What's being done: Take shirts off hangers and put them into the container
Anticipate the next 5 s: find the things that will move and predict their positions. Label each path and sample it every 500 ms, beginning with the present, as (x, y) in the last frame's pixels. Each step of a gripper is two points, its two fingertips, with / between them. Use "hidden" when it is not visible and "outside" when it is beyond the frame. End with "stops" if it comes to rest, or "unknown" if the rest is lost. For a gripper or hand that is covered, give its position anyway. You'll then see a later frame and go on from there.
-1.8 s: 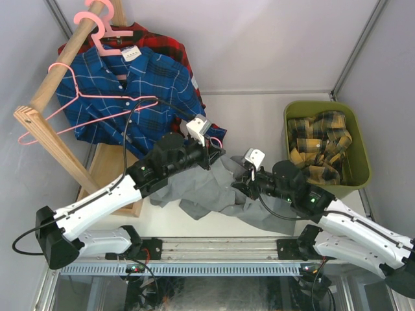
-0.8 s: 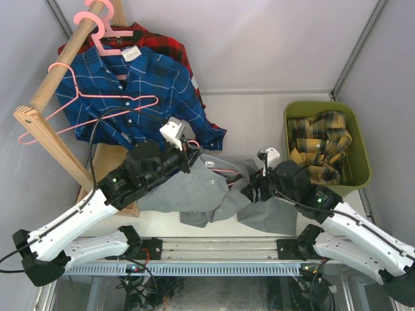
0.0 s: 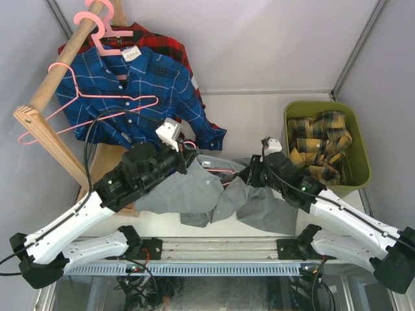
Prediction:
gray shirt: (214, 190) (220, 189) (222, 189) (221, 190) (218, 192) (216, 193) (215, 194) (214, 193) (215, 188) (219, 184) (220, 184)
pink wire hanger: (193, 167) (198, 168) (200, 170) (197, 173) (194, 177) (193, 179) (192, 179) (192, 178) (196, 167) (205, 156) (208, 153)
robot's left gripper: (199, 150)/(199, 150) (199, 152)/(199, 152) (199, 159)/(199, 159) (194, 161)/(194, 161) (194, 164)/(194, 164) (194, 167)/(194, 167) (194, 167)/(194, 167) (194, 164)/(194, 164) (200, 154)/(200, 154) (203, 134)/(213, 147) (202, 135)/(217, 146)
robot's right gripper: (240, 174)/(244, 174) (257, 159)/(258, 159) (263, 159)/(266, 160) (253, 161)/(262, 162) (246, 163)/(255, 154) (223, 187)/(227, 176) (225, 191)/(226, 180) (225, 196)/(228, 175) (230, 176)/(230, 176) (239, 169)/(240, 168) (240, 168)/(240, 168)

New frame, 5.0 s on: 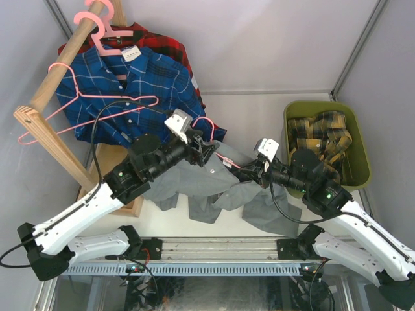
gray shirt: (220, 184) (221, 185) (222, 174) (223, 172) (223, 172) (222, 169) (218, 169) (215, 170) (214, 168) (216, 172) (214, 176)
pink wire hanger: (208, 153) (208, 154) (199, 136) (201, 131) (202, 131) (200, 128) (194, 128) (188, 132) (184, 131) (190, 136) (192, 137)
robot's left gripper: (203, 134)/(218, 144) (217, 140)/(217, 140) (207, 119)/(207, 119) (208, 114)/(208, 114) (210, 116)/(210, 116) (205, 112)/(205, 112) (195, 113)/(195, 113) (189, 114)/(189, 114) (184, 115)/(184, 115) (193, 121)/(193, 121) (193, 122)/(193, 122)
robot's right gripper: (240, 168)/(240, 168) (238, 172)/(241, 166) (262, 146)/(282, 138) (259, 149)/(270, 148) (256, 157)/(267, 152) (266, 151)/(266, 151) (264, 150)/(264, 149) (241, 170)/(241, 170) (259, 160)/(270, 157) (261, 132)/(270, 133) (264, 140)/(265, 140)

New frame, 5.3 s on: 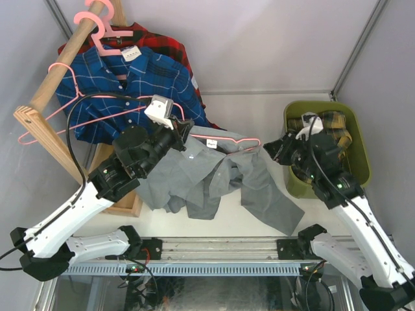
gray shirt: (214, 176) (211, 177) (209, 178) (211, 181) (212, 183) (212, 182) (213, 177) (215, 175) (215, 175) (220, 183) (222, 186)
pink wire hanger: (191, 137) (190, 136) (186, 139) (191, 144) (195, 146) (196, 143) (205, 135) (211, 131) (211, 130) (215, 142) (218, 138)
robot's left gripper: (192, 121)/(192, 121) (191, 119)/(191, 119) (186, 122)/(186, 122) (195, 132)/(195, 132) (201, 130)/(201, 130) (201, 129)/(201, 129) (212, 116)/(212, 116) (217, 113)/(217, 113) (219, 113)/(219, 113) (193, 120)/(209, 131) (168, 146)/(186, 157)
robot's right gripper: (266, 145)/(269, 145) (247, 153)/(251, 153) (254, 160)/(266, 154) (249, 156)/(262, 139) (242, 172)/(245, 156) (245, 165)/(251, 151) (251, 157)/(264, 135) (259, 148)/(260, 144) (258, 151)/(258, 151) (261, 157)/(261, 157) (264, 161)/(264, 160)

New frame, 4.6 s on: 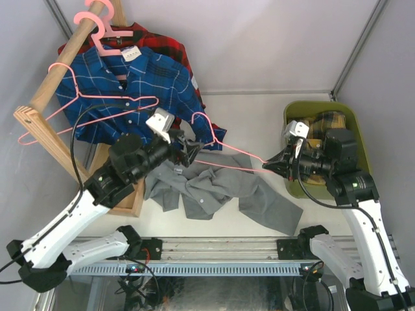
pink wire hanger: (217, 146) (218, 135) (183, 129) (140, 109) (114, 112) (88, 115) (94, 116) (103, 114) (116, 120) (126, 119) (116, 120)
pink wire hanger: (84, 106) (84, 106) (84, 106) (82, 104) (83, 108) (84, 113) (89, 113) stops
wooden clothes rack: (84, 123) (84, 123) (84, 123) (84, 123) (84, 123) (84, 123) (87, 124) (93, 126) stops
red plaid shirt: (140, 81) (140, 81) (140, 81) (140, 81) (140, 81) (140, 81) (137, 82) (131, 83) stops
robot's left gripper: (185, 132)/(203, 143) (161, 154)/(180, 162) (155, 176)/(173, 176) (156, 179)/(172, 179) (156, 179)/(173, 179) (156, 180)/(173, 179) (157, 180)/(174, 180) (157, 181)/(174, 180) (154, 181)/(172, 180) stops
robot's right gripper: (263, 164)/(263, 163) (262, 155)/(262, 155) (232, 146)/(232, 145) (190, 127)/(190, 126) (147, 116)/(147, 116) (138, 124)/(139, 123) (156, 124)/(156, 123) (162, 119)/(162, 118) (176, 120)/(176, 119) (193, 124)/(193, 123) (160, 121)/(160, 121)

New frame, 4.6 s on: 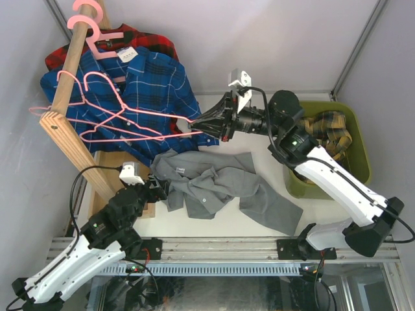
gray shirt: (225, 186) (225, 186) (225, 186) (225, 186) (225, 186) (225, 186) (227, 186) (230, 186) (233, 185) (266, 157) (313, 124)
pink wire hanger: (128, 117) (112, 122) (96, 126) (91, 127) (85, 127) (82, 128) stops
robot's left gripper: (152, 180)/(169, 179) (152, 181)/(169, 180) (151, 180)/(169, 179) (141, 173)/(158, 168) (124, 173)/(139, 166) (112, 170)/(127, 160) (135, 168)/(150, 162) (137, 170)/(153, 165) stops
robot's right gripper: (188, 124)/(189, 123) (154, 122)/(154, 121) (152, 129)/(152, 128) (181, 131)/(189, 117) (210, 163)/(224, 155) (209, 172)/(225, 163) (194, 184)/(210, 172) (201, 184)/(207, 180) (224, 182)/(224, 182) (277, 134)/(277, 134) (340, 83)/(341, 83)

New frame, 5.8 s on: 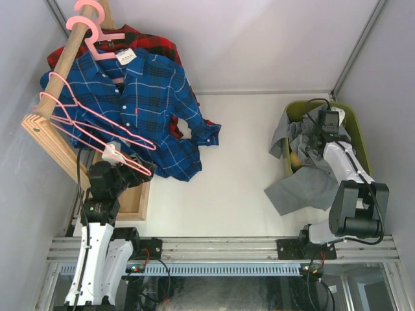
robot's right gripper: (316, 144)/(317, 145) (317, 121)/(334, 128) (278, 117)/(297, 119) (256, 134)/(273, 140) (268, 137)/(281, 144) (276, 127)/(276, 127) (325, 113)/(325, 113) (308, 141)/(312, 143) (307, 117)/(316, 122) (293, 135)/(302, 139) (267, 138)/(285, 138)

